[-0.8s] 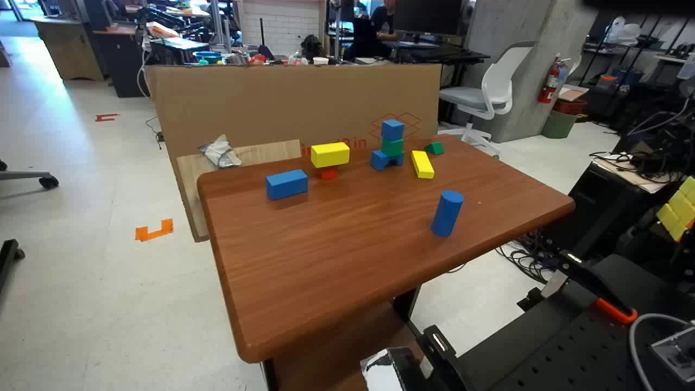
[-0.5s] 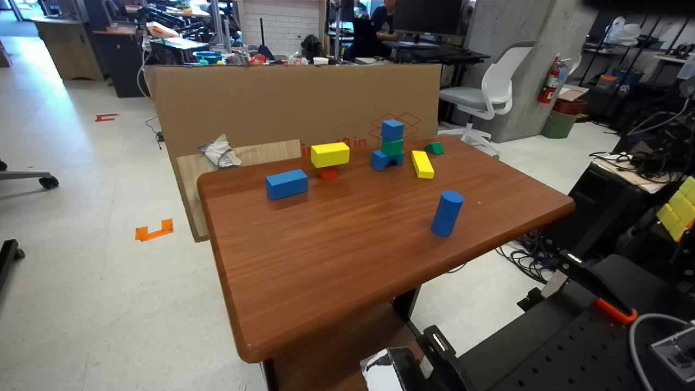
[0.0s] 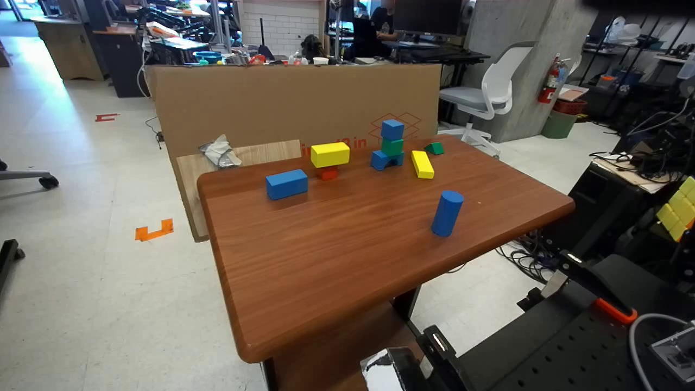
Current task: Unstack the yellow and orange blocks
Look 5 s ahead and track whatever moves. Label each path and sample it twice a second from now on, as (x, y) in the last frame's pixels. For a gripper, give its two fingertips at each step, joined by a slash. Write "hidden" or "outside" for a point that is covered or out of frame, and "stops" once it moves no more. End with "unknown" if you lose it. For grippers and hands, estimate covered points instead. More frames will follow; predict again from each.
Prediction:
gripper: outside/(691, 8) (639, 109)/(514, 136) (513, 181)/(426, 211) (463, 182)/(400, 200) (432, 177)/(380, 191) (411, 165)/(365, 175) (381, 158)/(336, 167) (368, 151)/(324, 160) (362, 146)/(319, 156) (357, 145)/(313, 154) (352, 149)/(309, 158)

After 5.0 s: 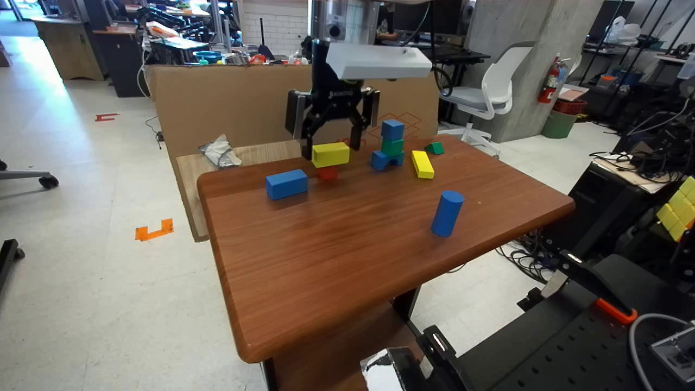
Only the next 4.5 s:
yellow rectangular block: (330, 154) (330, 153) (329, 130) (329, 104) (328, 88) (331, 132) (334, 189) (345, 234) (341, 250) (338, 261)
gripper: (352, 149)/(309, 158) (346, 150)/(317, 158) (342, 139)/(313, 147) (333, 86)/(301, 93) (350, 83)/(315, 90) (353, 126)/(314, 138) (356, 179)/(313, 198) (370, 231)/(327, 253) (364, 249)/(323, 272) (365, 247)/(309, 278)

